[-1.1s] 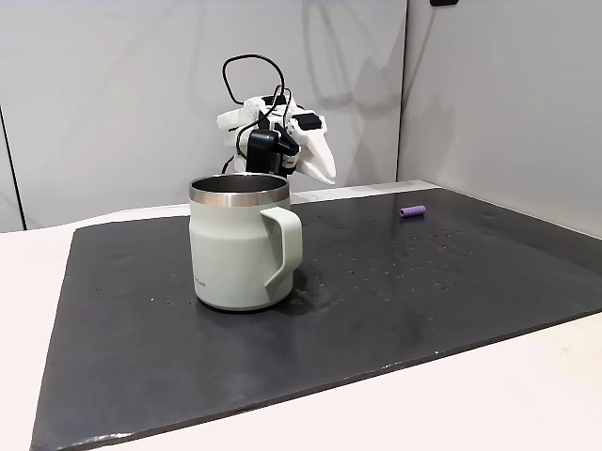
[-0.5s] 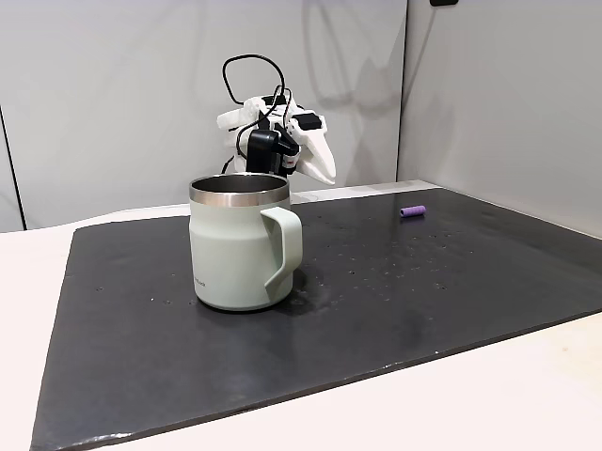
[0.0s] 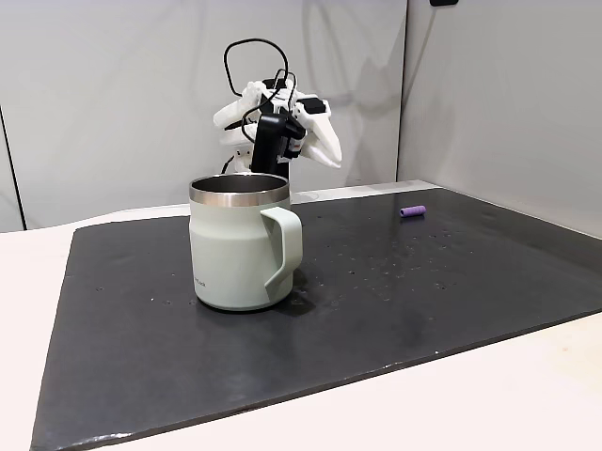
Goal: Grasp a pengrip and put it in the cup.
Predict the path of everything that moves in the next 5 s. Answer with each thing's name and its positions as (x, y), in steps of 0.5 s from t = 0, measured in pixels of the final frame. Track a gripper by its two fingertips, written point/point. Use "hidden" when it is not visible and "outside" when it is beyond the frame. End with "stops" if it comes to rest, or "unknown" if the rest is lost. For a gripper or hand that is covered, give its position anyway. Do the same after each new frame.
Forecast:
purple pen grip: (413, 211) (413, 211) (413, 211) (413, 211) (413, 211) (413, 211) (414, 212) (417, 206) (429, 175) (437, 141) (430, 118)
white robot gripper: (340, 163)/(339, 167) (354, 114)/(352, 117) (395, 113)/(387, 118) (424, 135)/(403, 140) (430, 161)/(403, 162) (427, 192)/(404, 187) (423, 211)/(406, 204) (422, 213)/(411, 208) (432, 179)/(422, 176) (439, 144)/(430, 142) (431, 120)/(424, 120)

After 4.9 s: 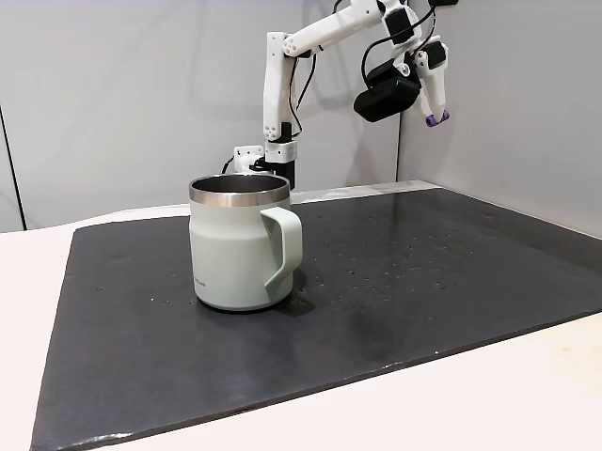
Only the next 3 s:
purple pen grip: (437, 118) (401, 115) (325, 99) (270, 90) (244, 88) hidden hidden
white robot gripper: (439, 121)/(432, 120) (400, 117)/(393, 116) (322, 102)/(319, 103) (264, 92)/(264, 95) (237, 91)/(239, 96) (218, 49)/(229, 97) (215, 18)/(230, 93)

